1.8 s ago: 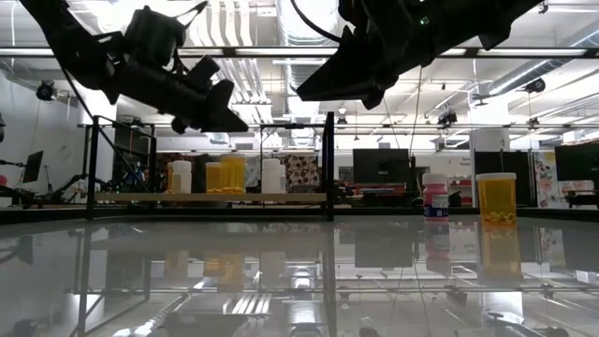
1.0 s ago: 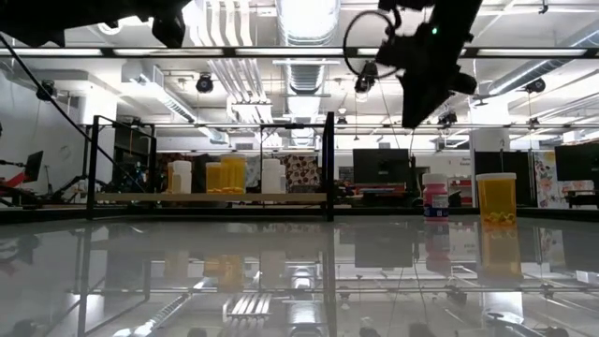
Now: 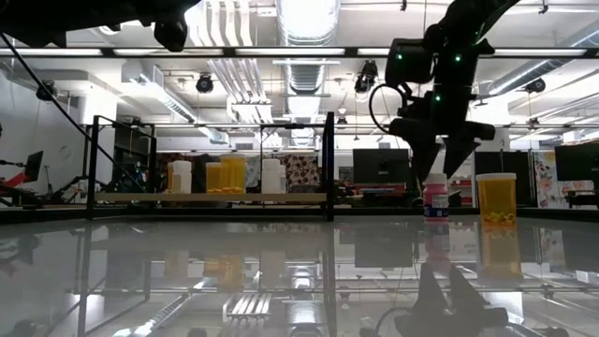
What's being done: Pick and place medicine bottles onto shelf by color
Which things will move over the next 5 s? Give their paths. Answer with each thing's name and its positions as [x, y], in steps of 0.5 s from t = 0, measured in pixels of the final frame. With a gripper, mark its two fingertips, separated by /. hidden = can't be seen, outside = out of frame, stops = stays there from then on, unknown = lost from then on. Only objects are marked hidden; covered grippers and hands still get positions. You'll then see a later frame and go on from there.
pink medicine bottle: [435, 198] [419, 170] [402, 142] [364, 105] [349, 135] [339, 135] [333, 89] [312, 95] [288, 133] [297, 158] [298, 168]
robot's right gripper: [417, 180]/[438, 178] [420, 180]/[432, 178] [402, 137]/[411, 136] [358, 82]/[366, 85] [342, 125]/[351, 129] [342, 140]/[352, 146] [353, 72]/[362, 77] [299, 58]/[302, 64] [283, 115]/[285, 116] [292, 146]/[293, 145] [292, 145]/[294, 143]

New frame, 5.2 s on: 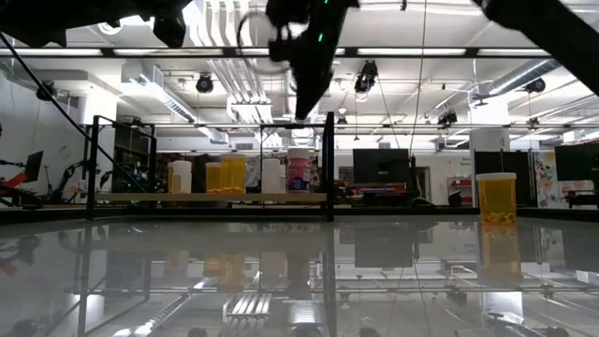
robot's left gripper: outside [242, 24]/[242, 24] [294, 141]/[294, 141] [303, 158]/[303, 158] [299, 158]/[299, 158] [294, 69]/[294, 69] outside outside outside [414, 37]/[421, 32] [436, 92]/[459, 85]
robot's right gripper: [296, 122]/[297, 122] outside outside [393, 19]/[390, 23] [389, 16]/[387, 19] [392, 53]/[389, 55] [354, 62]/[353, 62] [389, 32]/[389, 32] [423, 21]/[423, 21] outside outside

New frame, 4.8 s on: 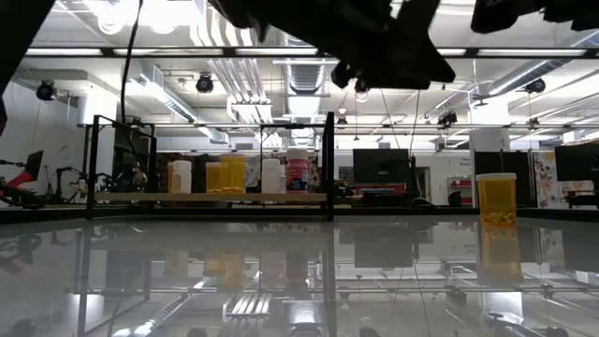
robot's left gripper: [426, 82]/[447, 75] [449, 111]/[473, 103] [475, 126]/[501, 121] [474, 151]/[508, 149] [473, 157]/[509, 155] [472, 158]/[509, 154] [476, 153]/[513, 148] [471, 177]/[508, 178] [472, 190]/[502, 191] [476, 185]/[502, 184] [483, 184]/[509, 181]

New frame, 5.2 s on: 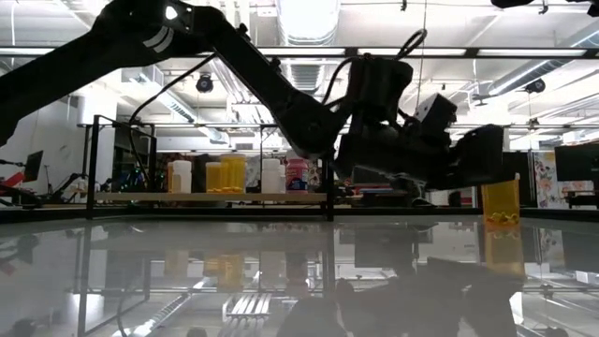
large amber pill bottle: [501, 199] [501, 199] [498, 188] [452, 139] [271, 85] [197, 111] [160, 138] [150, 164] [148, 174] stops
robot's left gripper: [484, 177]/[510, 174] [485, 176]/[509, 173] [486, 174]/[507, 172] [460, 127]/[479, 123] [271, 66]/[287, 66] [163, 91]/[180, 90] [150, 117]/[167, 118] [141, 144]/[158, 146] [137, 159]/[155, 158] [134, 160]/[160, 159] [144, 135]/[169, 134]

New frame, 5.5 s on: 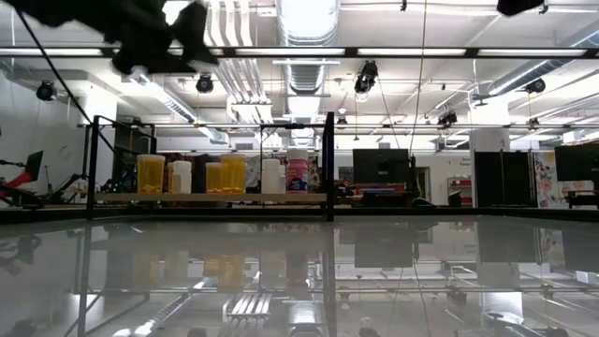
small white medicine bottle: hidden hidden hidden hidden hidden hidden hidden hidden [573, 195] [452, 145] [331, 95]
robot's left gripper: [194, 74]/[213, 67] outside outside outside outside outside [175, 6]/outside [163, 11]/outside [160, 1]/outside outside outside
robot's right gripper: outside outside [583, 27]/[583, 27] outside outside outside outside outside [596, 171]/outside [469, 75]/[487, 88] [310, 51]/[321, 63]

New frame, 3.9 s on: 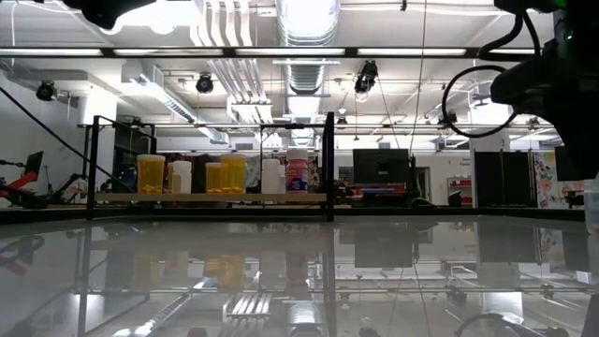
small white medicine bottle: [597, 205] [476, 155] [355, 105] [282, 92] [281, 130] [280, 146] [278, 160] [277, 172] hidden hidden hidden
robot's left gripper: [160, 4]/outside outside outside outside outside outside outside outside outside outside [163, 2]/outside
robot's right gripper: outside [509, 88]/[528, 99] [324, 46]/[337, 60] [273, 73]/[281, 81] [280, 118]/[286, 121] [278, 134]/[283, 136] [279, 144]/[283, 145] [277, 162]/[282, 163] [273, 163]/[280, 163] [270, 143]/[278, 145] [250, 62]/[251, 63]

